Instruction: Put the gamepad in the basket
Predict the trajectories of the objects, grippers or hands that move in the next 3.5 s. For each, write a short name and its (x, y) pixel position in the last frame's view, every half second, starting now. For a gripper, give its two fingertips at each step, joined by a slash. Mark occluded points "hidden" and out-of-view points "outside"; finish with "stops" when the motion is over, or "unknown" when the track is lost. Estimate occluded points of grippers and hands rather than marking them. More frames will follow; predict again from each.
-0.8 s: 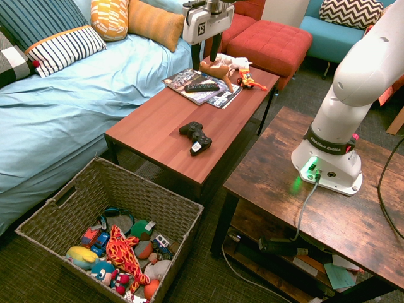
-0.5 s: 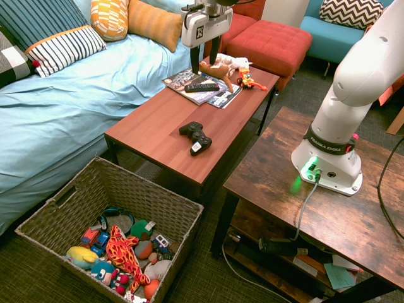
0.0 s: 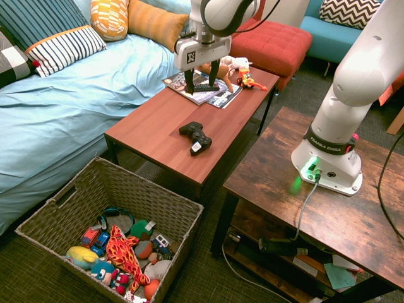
black gamepad: (196, 137) (196, 137) (196, 137) (196, 137) (196, 137) (186, 138) (166, 141) (148, 145)
robot gripper: (191, 94)/(211, 86) (193, 117)/(212, 109) (191, 134)/(210, 126) (188, 141)/(208, 132) (189, 140)/(205, 134) (181, 141)/(193, 136) (159, 146)/(171, 138) (140, 150)/(151, 140)

